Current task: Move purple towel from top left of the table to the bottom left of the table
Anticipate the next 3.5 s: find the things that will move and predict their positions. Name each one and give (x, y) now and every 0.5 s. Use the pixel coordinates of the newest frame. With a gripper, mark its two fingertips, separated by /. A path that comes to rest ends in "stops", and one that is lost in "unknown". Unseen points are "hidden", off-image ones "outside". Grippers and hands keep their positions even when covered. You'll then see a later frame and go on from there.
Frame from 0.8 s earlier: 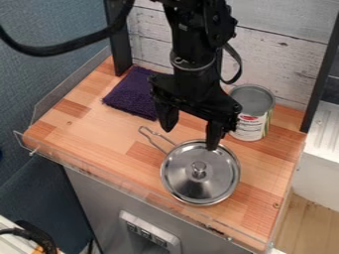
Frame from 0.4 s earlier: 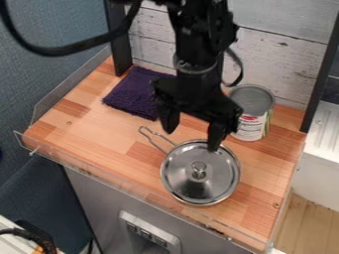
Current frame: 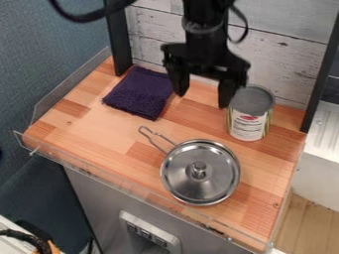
purple towel: (142, 93) (142, 93) (142, 93) (142, 93) (134, 95) (106, 106) (81, 122) (74, 127)
black robot gripper: (181, 96)/(223, 108) (187, 72)/(225, 83) (154, 64)/(188, 71) (148, 76)/(178, 84) (136, 86)/(164, 95) (110, 97)/(136, 106) (85, 112)/(112, 122) (74, 97)/(102, 106)

